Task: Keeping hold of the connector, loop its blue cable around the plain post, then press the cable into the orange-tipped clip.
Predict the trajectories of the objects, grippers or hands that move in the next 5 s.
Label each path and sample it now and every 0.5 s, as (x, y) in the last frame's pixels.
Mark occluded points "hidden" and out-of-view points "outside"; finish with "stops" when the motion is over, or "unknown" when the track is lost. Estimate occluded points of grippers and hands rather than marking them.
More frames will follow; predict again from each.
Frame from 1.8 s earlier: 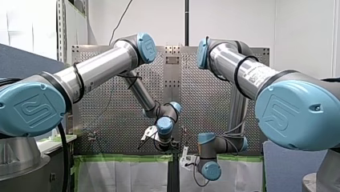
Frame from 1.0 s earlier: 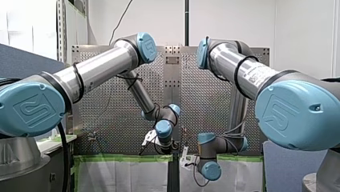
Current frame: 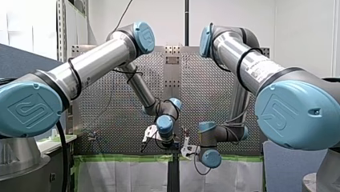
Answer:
thin blue cable with connector: (188, 139) (189, 134) (191, 132) (193, 130) (194, 129) (195, 128) stops
robot's left gripper: (169, 145) (170, 144) (172, 141) (175, 134) (174, 132) (175, 128) (174, 127) (173, 133) (171, 136) (175, 125) (175, 124)
robot's right gripper: (198, 152) (199, 143) (203, 140) (207, 138) (209, 136) (209, 134) (209, 131) (208, 135) (208, 135) (207, 131) (209, 129)

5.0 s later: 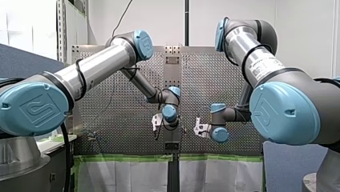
thin blue cable with connector: (195, 126) (196, 126) (198, 126) (201, 125) (204, 125) stops
robot's left gripper: (175, 124) (174, 124) (173, 129) (170, 138) (174, 137) (182, 127) (178, 123) (177, 130) (179, 128) (183, 133) (182, 135)
robot's right gripper: (209, 129) (209, 128) (213, 129) (218, 131) (222, 133) stops

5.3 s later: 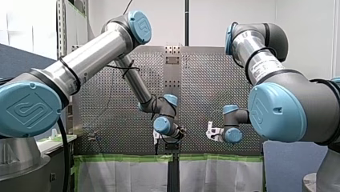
thin blue cable with connector: (205, 126) (205, 126) (203, 127) (202, 126) (199, 125) (197, 125) (195, 124) (192, 123) stops
robot's left gripper: (181, 134) (180, 134) (178, 135) (175, 124) (172, 117) (167, 113) (161, 110) (152, 108) stops
robot's right gripper: (221, 135) (221, 135) (221, 135) (220, 135) (219, 135) (219, 134) (228, 129) (227, 124) stops

